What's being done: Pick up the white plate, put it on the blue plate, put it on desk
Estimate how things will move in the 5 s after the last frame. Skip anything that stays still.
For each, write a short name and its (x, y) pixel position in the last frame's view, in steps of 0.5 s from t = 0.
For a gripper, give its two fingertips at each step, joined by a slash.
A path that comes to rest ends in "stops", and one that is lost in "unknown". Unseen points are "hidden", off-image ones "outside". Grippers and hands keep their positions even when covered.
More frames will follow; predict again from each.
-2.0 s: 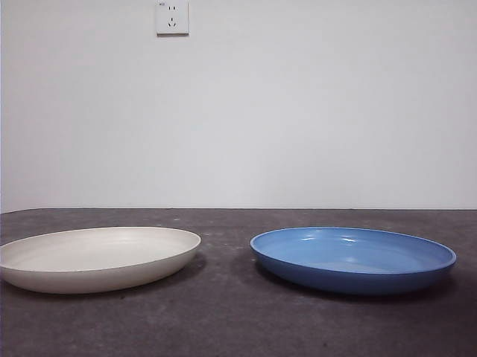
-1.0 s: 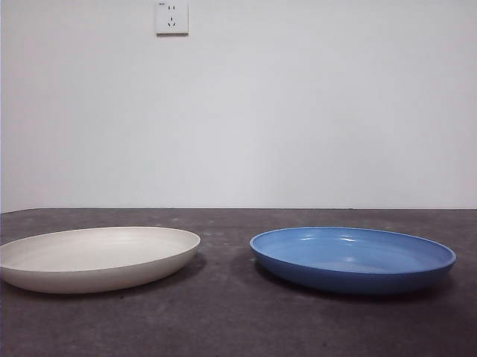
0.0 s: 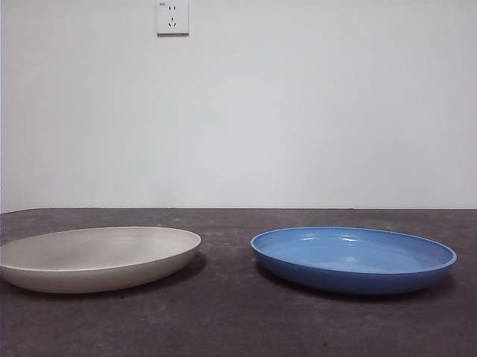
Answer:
white plate: (99, 260) (99, 260) (99, 260) (99, 260) (99, 260) (99, 260) (99, 260) (99, 260) (100, 259) (103, 257) (105, 251)
left gripper: outside outside (45, 33)/(0, 86) (39, 39)/(0, 91) (47, 35)/(0, 80) (65, 71)/(0, 107) (59, 164)/(0, 199) (63, 199)/(0, 234) (64, 217)/(5, 245) (53, 235)/(18, 245) (38, 244)/(22, 247)

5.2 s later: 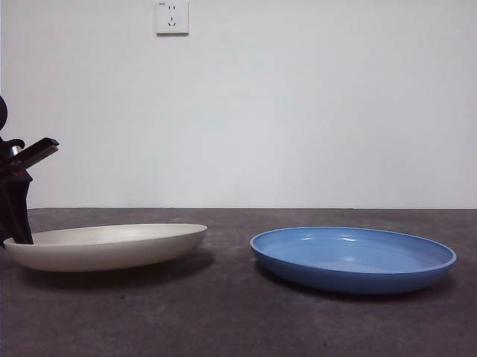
white plate: (105, 247) (154, 191) (258, 156) (335, 190) (354, 227) (356, 237) (349, 241) (339, 245) (342, 248) stops
left gripper: (31, 245)/(22, 248) (76, 188)/(68, 192) (182, 164)/(176, 171) (251, 193)/(245, 200) (264, 221)/(258, 228) (270, 226)/(257, 231) (288, 217)/(253, 230) (313, 180)/(246, 216) (297, 142)/(231, 180) outside outside

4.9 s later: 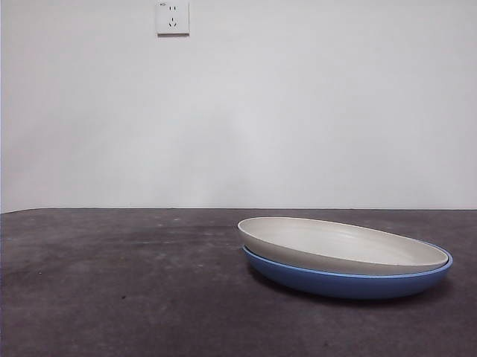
white plate: (342, 248) (342, 248) (342, 248) (342, 248) (342, 248) (342, 248) (342, 248) (340, 248) (341, 249) (337, 235) (288, 195)
blue plate: (347, 265) (347, 265) (347, 265) (347, 265) (347, 265) (347, 265) (347, 265) (345, 264) (345, 265) (342, 251) (292, 212)
right gripper: outside outside outside (431, 70)/(476, 111) (390, 159)/(464, 201) (376, 201)/(449, 244) (369, 214)/(440, 257) (389, 238)/(424, 258) (418, 258)/(424, 261) (416, 242)/(423, 245) (370, 199)/(378, 206)

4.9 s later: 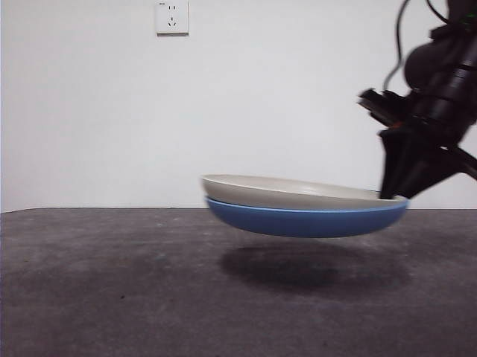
white plate: (303, 196) (239, 200) (231, 232) (229, 252) stops
blue plate: (307, 212) (244, 217) (236, 249) (233, 268) stops
right gripper: (385, 199)/(392, 206) (326, 205)/(333, 211) (319, 236)/(326, 241) (314, 259)/(329, 265) (312, 225)/(360, 247) (353, 123)/(429, 157) (402, 36)/(476, 71) outside outside outside outside

